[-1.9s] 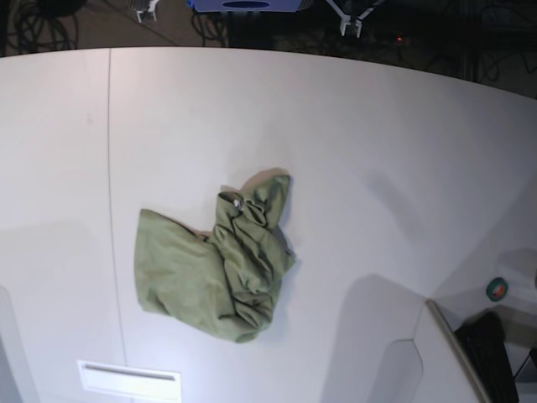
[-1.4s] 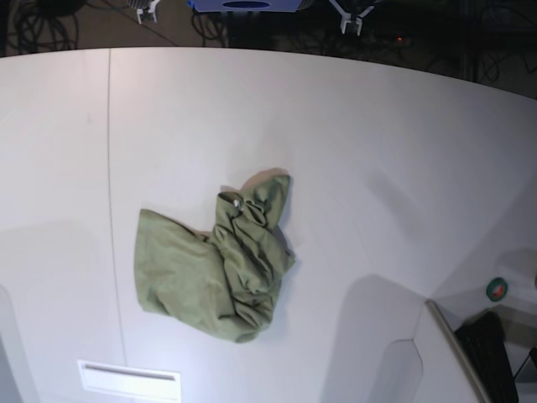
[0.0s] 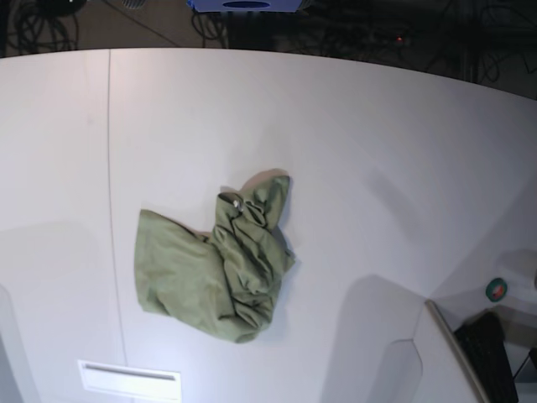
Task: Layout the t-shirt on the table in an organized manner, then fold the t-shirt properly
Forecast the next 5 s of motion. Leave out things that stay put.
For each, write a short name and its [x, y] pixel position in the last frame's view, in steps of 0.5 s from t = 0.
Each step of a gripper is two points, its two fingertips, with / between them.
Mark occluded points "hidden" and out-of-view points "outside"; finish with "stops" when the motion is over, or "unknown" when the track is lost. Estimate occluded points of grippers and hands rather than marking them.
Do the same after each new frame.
green t-shirt: [220, 264] [220, 264] [220, 264] [220, 264] [220, 264] [220, 264] [220, 264] [220, 260] [218, 263] [211, 267] [208, 269]
robot's left gripper: outside [407, 89]/[407, 89] [382, 196]/[363, 197] [378, 192]/[360, 192] [371, 180]/[371, 180] [378, 168]/[378, 168] [361, 164]/[356, 164] [372, 160]/[368, 160] [400, 160]/[365, 155] [426, 163]/[387, 162] [429, 155]/[391, 154]
robot's right gripper: outside [93, 103]/[93, 103] [153, 202]/[123, 208] [124, 229]/[123, 229] [166, 218]/[166, 218] [205, 209]/[177, 230] [190, 227]/[159, 246] [156, 232]/[155, 232] [94, 318]/[87, 320] [215, 262]/[177, 289] [259, 245]/[232, 261]

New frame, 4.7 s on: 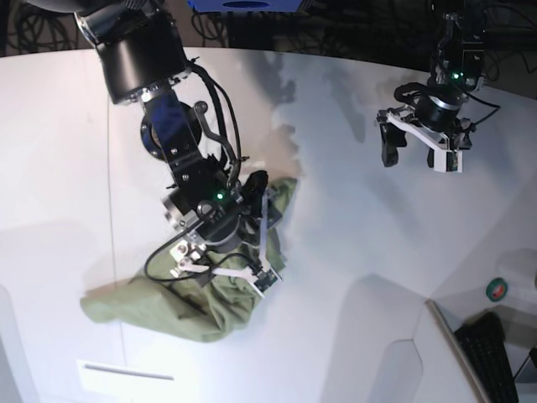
green t-shirt: [208, 269] [208, 269] [208, 268] [202, 258] [192, 242] [177, 223] [154, 241] [143, 233] [132, 214] [124, 200] [124, 200]
robot's left gripper: [428, 163]/[390, 163] [430, 156]/[392, 155] [430, 158]/[392, 158] [429, 155]/[390, 155] [421, 154]/[401, 154] [419, 158]/[407, 158] [435, 159]/[423, 160] [455, 164]/[439, 167] [372, 191]/[337, 186] [397, 180]/[365, 181] [451, 146]/[422, 152]
robot's right gripper: [259, 243]/[223, 269] [237, 244]/[236, 244] [189, 214]/[189, 214] [235, 246]/[203, 260] [196, 221]/[195, 221] [155, 210]/[154, 211] [91, 306]/[90, 306] [82, 276]/[81, 277] [71, 130]/[70, 131] [70, 165]/[52, 169] [219, 220]/[199, 230]

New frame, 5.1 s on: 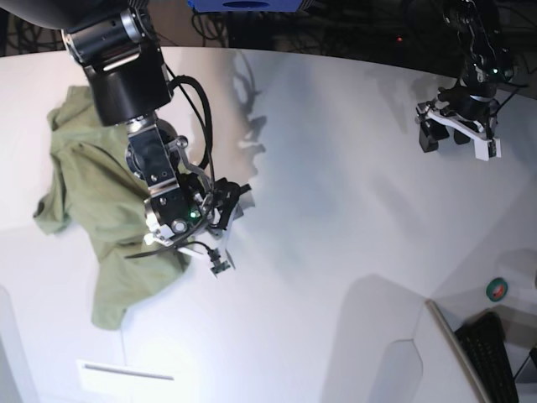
green t-shirt: [124, 200] [131, 199] [203, 186] [196, 191] [223, 178] [223, 178] [223, 178] [250, 174] [250, 174] [237, 197] [225, 206]
robot's left gripper: [455, 141]/[427, 147] [458, 137]/[430, 143] [468, 150]/[439, 155] [433, 149]/[402, 151] [362, 149]/[333, 148] [321, 166]/[298, 173] [290, 180]/[283, 182] [335, 175]/[334, 175] [332, 173]/[331, 173] [362, 229]/[361, 230] [360, 191]/[359, 191]
robot's right gripper: [223, 219]/[194, 231] [216, 211]/[215, 212] [211, 266]/[210, 266] [155, 229]/[154, 229] [148, 219]/[130, 226] [138, 175]/[120, 183] [155, 128]/[137, 134] [190, 80]/[174, 84] [229, 80]/[214, 85] [130, 148]/[129, 148] [65, 181]/[55, 181]

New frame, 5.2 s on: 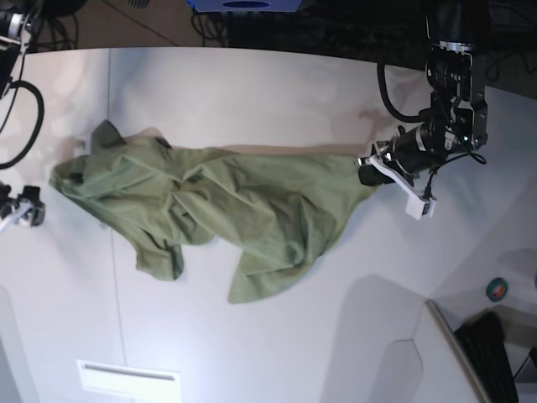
green t-shirt: [220, 207] [220, 206] [223, 207] [241, 212] [239, 206] [230, 198] [221, 198] [215, 197] stops
robot's left gripper: [362, 178]/[361, 178] [363, 175]/[361, 175] [363, 179]/[362, 179] [389, 186]/[387, 186] [398, 183]/[396, 183] [398, 184]/[397, 184] [394, 177]/[393, 177] [390, 174]/[389, 174] [390, 176]/[389, 176] [392, 174]/[391, 174] [390, 166]/[389, 167]
robot's right gripper: [38, 218]/[11, 212] [67, 163]/[42, 152] [86, 158]/[86, 158] [123, 201]/[123, 201] [79, 210]/[79, 210] [93, 144]/[93, 144] [68, 180]/[68, 180] [30, 143]/[22, 140] [85, 118]/[63, 109] [87, 126]/[67, 115] [93, 122]/[81, 116]

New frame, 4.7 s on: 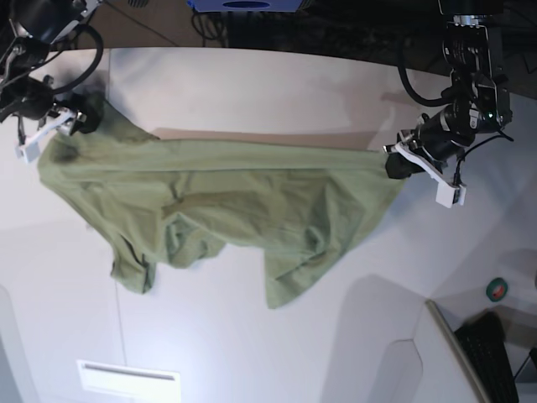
green t-shirt: [215, 196] [214, 201] [204, 240] [193, 280] [166, 376] [179, 371] [194, 263] [201, 213] [203, 197] [201, 209] [200, 220]
robot's left gripper: [392, 174]/[390, 174] [391, 168]/[390, 168] [387, 194]/[385, 194] [352, 303]/[351, 303] outside [336, 362]/[334, 362] [355, 195]/[353, 195] [360, 135]/[358, 134] [372, 171]/[370, 171] [368, 189]/[366, 189] [369, 200]/[367, 201]
robot's right gripper: [94, 126]/[75, 116] [92, 122]/[88, 119] [52, 129]/[51, 129] [35, 288]/[34, 288] outside [2, 338]/[1, 338] [62, 165]/[62, 165] [58, 95]/[57, 96] [54, 142]/[53, 143] [49, 177]/[49, 177] [68, 199]/[67, 199]

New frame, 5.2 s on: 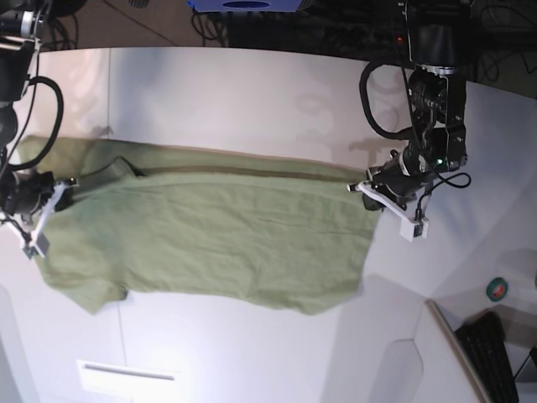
green t-shirt: [199, 225] [199, 225] [200, 225] [201, 223] [204, 218] [206, 213] [217, 183] [229, 163] [240, 158] stops
robot's left gripper: [369, 206]/[367, 206] [369, 209]/[367, 209] [371, 211]/[365, 212] [405, 209]/[368, 222] [365, 218]/[365, 218] [370, 178]/[370, 178] [371, 137]/[371, 137] [406, 111]/[406, 111] [413, 150]/[413, 151] [470, 151]/[469, 151] [498, 143]/[480, 148]
robot's right gripper: [64, 209]/[63, 209] [69, 203]/[68, 203] [68, 203]/[67, 203] [49, 199]/[21, 198] [64, 179]/[63, 179] [65, 151]/[64, 150] [65, 100]/[65, 100] [65, 74]/[64, 74] [41, 156]/[40, 156] [104, 274]/[72, 269] [121, 260]/[87, 256]

